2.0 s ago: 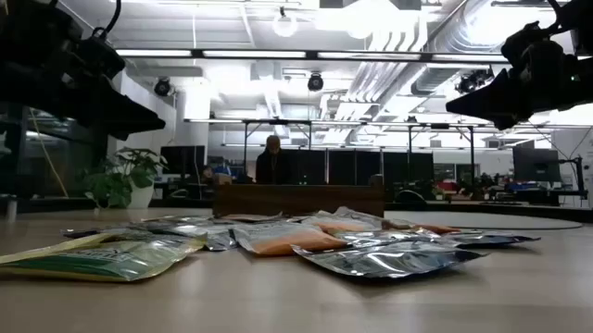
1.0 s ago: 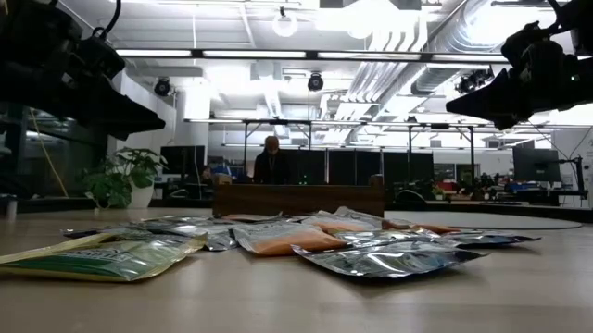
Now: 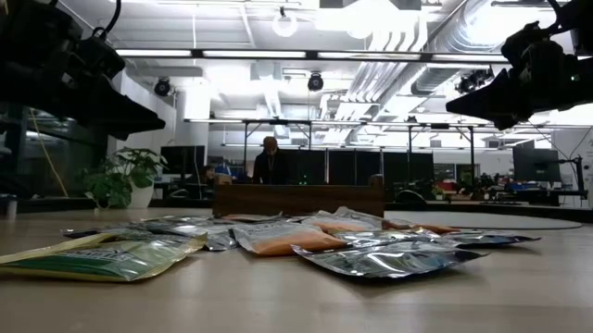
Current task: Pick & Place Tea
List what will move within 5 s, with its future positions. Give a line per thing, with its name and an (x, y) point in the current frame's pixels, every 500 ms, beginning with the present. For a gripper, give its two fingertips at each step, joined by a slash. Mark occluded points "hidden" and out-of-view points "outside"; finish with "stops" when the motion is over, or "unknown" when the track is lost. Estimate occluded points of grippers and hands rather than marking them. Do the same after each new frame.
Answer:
robot's right gripper: (445, 109)/(445, 109) (445, 109)/(445, 109) (445, 109)/(445, 109) (445, 109)/(445, 109) (445, 108)/(445, 108) (435, 78)/(435, 78) (384, 120)/(384, 120) (415, 177)/(414, 177) (403, 160)/(401, 161) (418, 191)/(401, 193) (417, 223)/(400, 220)

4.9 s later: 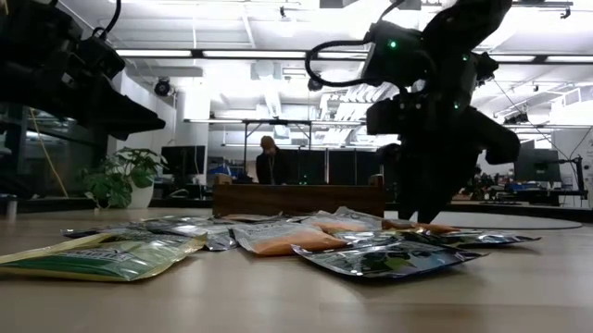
orange tea packet: (419, 228) (419, 227) (419, 227) (415, 225) (411, 221) (393, 199) (372, 173) (350, 147) (350, 162) (349, 175) (348, 182)
robot's right gripper: (422, 225)/(404, 222) (418, 220)/(401, 220) (407, 225)/(389, 223) (410, 233)/(397, 232) (405, 233)/(403, 233) (403, 211)/(402, 211) (361, 141)/(361, 141) (352, 141)/(352, 141) (350, 150)/(350, 150) (351, 167)/(351, 167) (351, 171)/(351, 171)

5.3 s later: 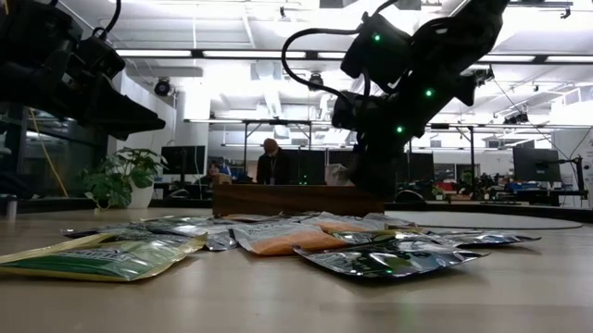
robot's right gripper: (349, 176)/(349, 175) (343, 177)/(345, 171) (341, 179)/(343, 172) (341, 171)/(344, 161) (368, 135)/(379, 137) (407, 150)/(422, 159) (400, 201)/(425, 207) (395, 204)/(422, 212) (383, 224)/(413, 232) (390, 230)/(415, 235) (397, 237)/(417, 240)

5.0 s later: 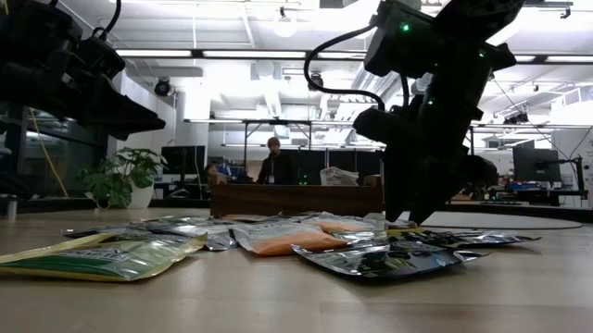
orange tea packet: (372, 224) (373, 223) (374, 222) (365, 215) (357, 208) (356, 204) (345, 166) (346, 148) (344, 149) (340, 160) (347, 172)
robot's right gripper: (397, 237)/(417, 240) (399, 241)/(416, 242) (408, 242)/(415, 242) (406, 235)/(406, 235) (369, 197)/(369, 197) (378, 202)/(378, 202) (367, 153)/(367, 153) (360, 116)/(360, 116) (354, 138)/(354, 138) (350, 147)/(350, 147) (359, 159)/(359, 159)

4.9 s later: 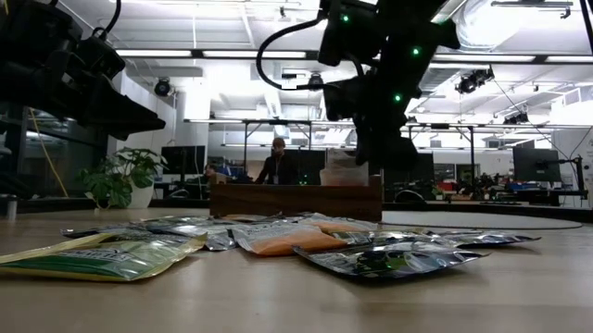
orange tea packet: (347, 172) (345, 175) (344, 181) (344, 184) stops
robot's right gripper: (359, 161)/(359, 161) (355, 165)/(355, 165) (356, 172)/(355, 171) (358, 175)/(353, 165) (358, 169)/(352, 155) (325, 130)/(323, 113) (262, 147)/(265, 139) (251, 195)/(256, 180) (251, 210)/(255, 193) (251, 218)/(256, 200) (253, 225)/(259, 209)

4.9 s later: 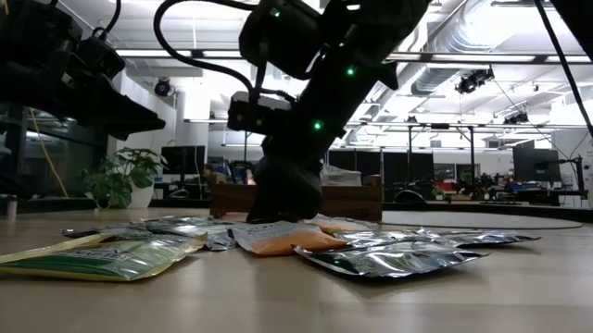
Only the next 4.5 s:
orange tea packet: (254, 218) (255, 218) (260, 218) (262, 218) (262, 218) (262, 216) (264, 209) (261, 177) (277, 147) (320, 158)
robot's right gripper: (252, 223)/(257, 205) (264, 223)/(269, 211) (279, 223)/(282, 215) (284, 227)/(288, 221) (291, 237)/(294, 232) (295, 237)/(296, 235) (285, 224)/(286, 224) (274, 178)/(274, 178) (303, 142)/(303, 142) (346, 146)/(346, 146)

